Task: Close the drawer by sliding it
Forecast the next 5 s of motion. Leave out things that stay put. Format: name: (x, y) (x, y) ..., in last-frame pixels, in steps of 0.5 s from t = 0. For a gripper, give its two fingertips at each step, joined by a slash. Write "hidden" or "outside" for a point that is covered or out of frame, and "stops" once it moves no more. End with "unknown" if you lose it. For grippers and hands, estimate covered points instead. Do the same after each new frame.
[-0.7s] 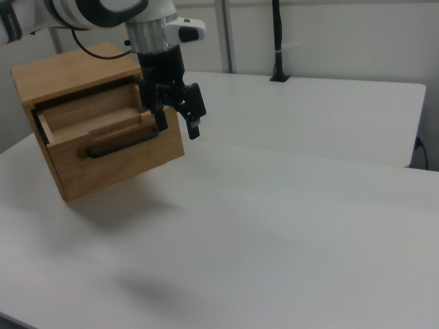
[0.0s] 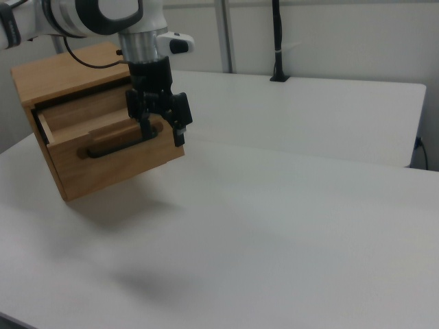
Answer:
wooden drawer with black handle: (110, 138) (110, 138) (110, 138) (109, 137) (107, 134) (102, 127) (96, 119) (94, 116) (93, 114) stops
gripper: (179, 146)/(150, 139) (163, 149)/(138, 147) (145, 153)/(138, 154) (130, 159)/(128, 159) (129, 159)/(128, 159) (117, 150)/(117, 150) (112, 134)/(112, 134) (105, 135)/(105, 135) (106, 131)/(105, 132) (108, 128)/(106, 128) (129, 130)/(119, 130)

